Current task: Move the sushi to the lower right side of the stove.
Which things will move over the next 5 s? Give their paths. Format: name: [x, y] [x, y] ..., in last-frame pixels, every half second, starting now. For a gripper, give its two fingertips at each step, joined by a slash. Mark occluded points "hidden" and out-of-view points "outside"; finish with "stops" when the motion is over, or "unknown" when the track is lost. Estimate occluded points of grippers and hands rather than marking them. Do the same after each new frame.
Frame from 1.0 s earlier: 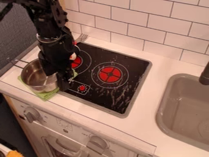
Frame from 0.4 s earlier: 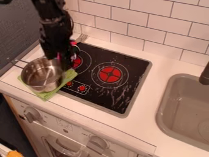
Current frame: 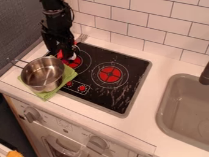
sushi roll: [74, 54] [74, 54] [74, 54] [74, 54] [76, 55] hidden hidden hidden [84, 54] [82, 55] [82, 62]
black robot gripper: [53, 53]/[68, 59] [55, 47]/[71, 55] [56, 41]/[75, 50] [58, 44]/[75, 52] [66, 56]/[83, 62] [73, 63]/[84, 68] [75, 57]/[87, 62] [77, 48]/[92, 56] [79, 43]/[95, 51] [79, 50]/[89, 56] [79, 58]/[87, 64]

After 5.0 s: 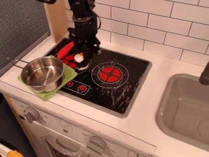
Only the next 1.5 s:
sushi roll: [82, 62] [104, 74] [116, 90] [116, 95]
black robot gripper: [79, 58]/[87, 64] [101, 69]/[110, 75] [114, 82]/[124, 93] [112, 79]/[126, 98]

